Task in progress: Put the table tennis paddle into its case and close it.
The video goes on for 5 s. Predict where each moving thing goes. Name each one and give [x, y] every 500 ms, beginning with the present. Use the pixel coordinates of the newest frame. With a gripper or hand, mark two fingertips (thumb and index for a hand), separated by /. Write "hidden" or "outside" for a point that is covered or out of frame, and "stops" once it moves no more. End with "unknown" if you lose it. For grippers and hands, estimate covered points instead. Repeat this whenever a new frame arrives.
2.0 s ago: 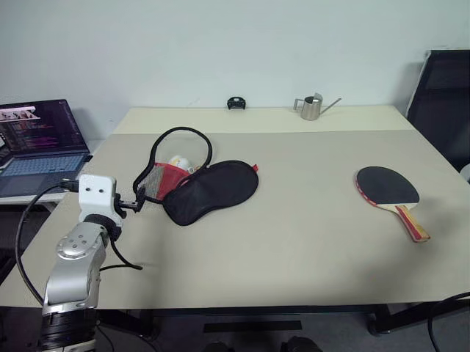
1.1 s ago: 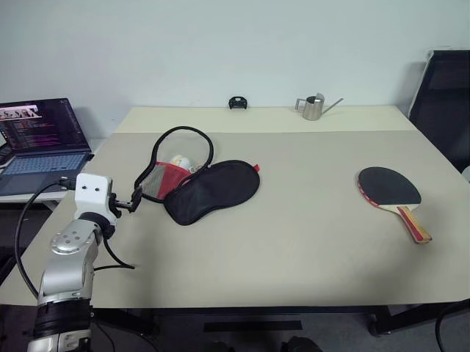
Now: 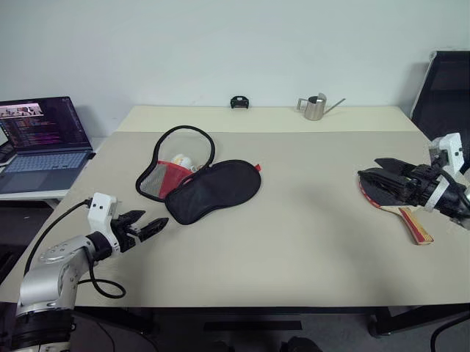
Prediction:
black and red paddle case: [197, 177] [197, 177] [203, 175] [211, 174] [221, 178] [233, 184] [250, 181] [247, 181] stops
white and yellow plush keychain: [183, 163] [183, 163] [185, 161] [189, 160] [193, 160] [199, 160] [214, 163] stops
left gripper: [168, 219]/[145, 211] [183, 219]/[167, 216] [193, 214]/[183, 211] [203, 209]/[197, 206] [221, 210]/[216, 207] [244, 213]/[240, 209] [267, 216]/[263, 212] [259, 228]/[248, 225] [256, 240]/[243, 230] [239, 221]/[226, 202] [208, 203]/[193, 178]
right gripper: [358, 172]/[375, 160] [332, 192]/[342, 172] [331, 190]/[341, 169] [331, 187]/[341, 168] [331, 188]/[342, 168] [332, 191]/[343, 171] [332, 192]/[344, 172] [336, 192]/[347, 172] [336, 196]/[346, 175] [335, 202]/[344, 179] [331, 207]/[339, 185]

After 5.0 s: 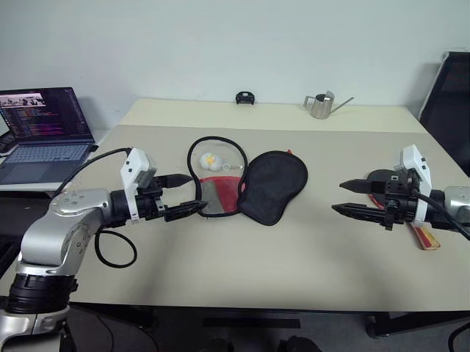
black and red paddle case: [246, 181] [246, 181] [243, 180] [238, 180] [237, 179] [239, 181] [256, 187] [275, 187] [278, 188] stops
table tennis paddle: [399, 200] [399, 200] [398, 197] [392, 193] stops
white and yellow plush keychain: [211, 162] [211, 162] [209, 161] [202, 161] [201, 162] [202, 163] [217, 164] [234, 165] [238, 166] stops
left gripper: [208, 203]/[193, 178] [202, 193]/[188, 166] [199, 192]/[186, 166] [199, 194]/[186, 168] [200, 194]/[187, 170] [200, 197]/[188, 172] [206, 202]/[195, 176] [225, 209]/[217, 181] [229, 210]/[222, 182] [234, 209]/[224, 180] [245, 213]/[236, 186]
right gripper: [331, 207]/[339, 185] [322, 198]/[336, 185] [287, 191]/[307, 183] [268, 201]/[288, 195] [256, 203]/[270, 197] [270, 199]/[275, 198] [295, 205]/[300, 202] [314, 205]/[318, 202] [321, 200]/[326, 199] [344, 179]/[352, 178] [385, 195]/[402, 192]

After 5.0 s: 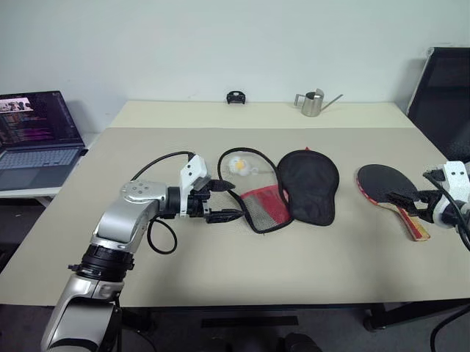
table tennis paddle: [391, 194] [391, 194] [391, 193] [387, 190] [356, 180] [325, 170] [307, 172] [310, 179] stops
left gripper: [245, 213]/[236, 186] [257, 206]/[248, 179] [264, 203]/[257, 173] [254, 201]/[246, 174] [246, 203]/[236, 176] [239, 204]/[227, 178] [236, 205]/[224, 179] [236, 206]/[223, 180] [236, 207]/[224, 180] [235, 209]/[222, 184] [229, 210]/[215, 189]
right gripper: [385, 195]/[402, 192] [389, 209]/[412, 207] [386, 214]/[408, 210] [389, 211]/[399, 208] [357, 201]/[366, 199] [325, 192]/[333, 189] [307, 193]/[315, 190] [308, 200]/[316, 197] [305, 203]/[318, 197] [302, 198]/[323, 189] [323, 192]/[342, 177]

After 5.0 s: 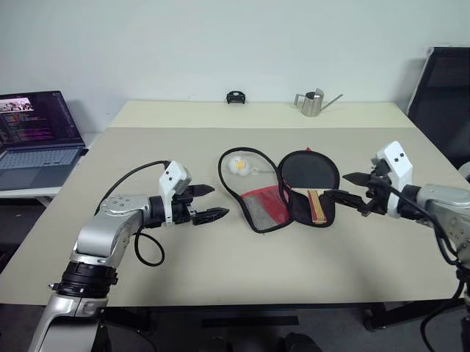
black and red paddle case: [279, 188] [285, 187] [293, 184] [305, 182] [315, 187] [313, 187] [310, 187] [307, 187] [304, 186] [300, 184] [296, 191]
table tennis paddle: [311, 180] [313, 180] [315, 181] [317, 181] [316, 181] [314, 181] [312, 181] [309, 180] [305, 180] [301, 178] [298, 185]
left gripper: [229, 210]/[215, 189] [241, 203]/[226, 184] [260, 194]/[245, 175] [286, 183]/[271, 166] [316, 176]/[297, 159] [271, 186]/[258, 166] [255, 185]/[241, 163] [250, 182]/[236, 160] [245, 180]/[230, 156] [239, 186]/[225, 162] [228, 207]/[218, 183]
right gripper: [323, 192]/[342, 177] [329, 191]/[346, 174] [333, 191]/[349, 172] [337, 191]/[352, 171] [349, 194]/[366, 175] [328, 196]/[353, 183] [327, 192]/[349, 184] [321, 195]/[343, 189] [314, 197]/[336, 194] [310, 197]/[322, 195] [306, 205]/[313, 202]

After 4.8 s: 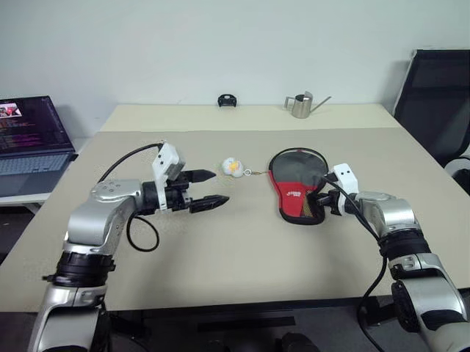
black and red paddle case: [299, 184] [293, 202] [286, 220] [283, 233] [284, 236] [285, 238] stops
table tennis paddle: [300, 178] [294, 195] [288, 212] [284, 224] [286, 228] [287, 230] stops
white and yellow plush keychain: [233, 168] [238, 172] [243, 176] [245, 180] [245, 182] [246, 183] [246, 183] [246, 183] [246, 183] [247, 183] [250, 182]
left gripper: [229, 198]/[217, 175] [227, 222]/[219, 195] [226, 245]/[221, 215] [225, 260]/[223, 227] [226, 260]/[224, 227] [227, 259]/[225, 226] [231, 234]/[223, 205] [235, 211]/[221, 188] [244, 199]/[230, 180] [254, 187]/[238, 172] [258, 191]/[246, 180]
right gripper: [308, 197]/[315, 195] [302, 216]/[309, 213] [297, 234]/[303, 231] [294, 246]/[299, 243] [296, 249]/[302, 245] [310, 242]/[323, 236] [300, 227]/[318, 212] [278, 221]/[294, 202] [270, 224]/[286, 206] [262, 227]/[278, 210] [260, 226]/[278, 211]

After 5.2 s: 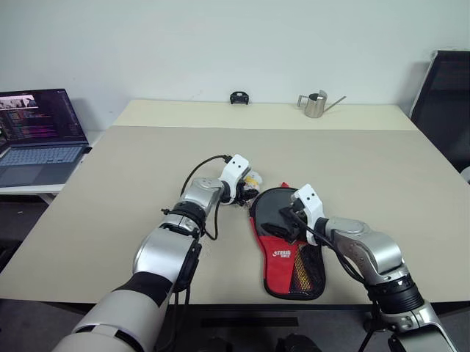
white and yellow plush keychain: [252, 182] [251, 185] [250, 184] [253, 180] [259, 180] [259, 176] hidden hidden hidden hidden [266, 176]
white VR controller: hidden hidden hidden hidden hidden hidden [25, 162] [64, 173] [74, 185] [60, 172] hidden
left gripper: [258, 192]/[250, 183] [254, 192]/[248, 188] [252, 191]/[247, 187] [256, 188]/[251, 184] [261, 188]/[256, 183] [262, 182]/[258, 179] [270, 180]/[266, 176] [283, 182]/[278, 178] [291, 193]/[286, 188] [288, 178]/[274, 167] [286, 162]/[267, 154]
right gripper: [261, 225]/[279, 210] [267, 223]/[286, 209] [267, 227]/[283, 209] [265, 230]/[280, 209] [263, 230]/[279, 210] [265, 234]/[282, 214] [266, 240]/[285, 221] [265, 247]/[286, 230] [264, 250]/[287, 235] [262, 248]/[285, 233] [261, 243]/[281, 227]
human hand: outside outside outside outside outside outside outside [98, 155]/[109, 172] [96, 162]/[94, 183] [75, 145]/[91, 166] outside

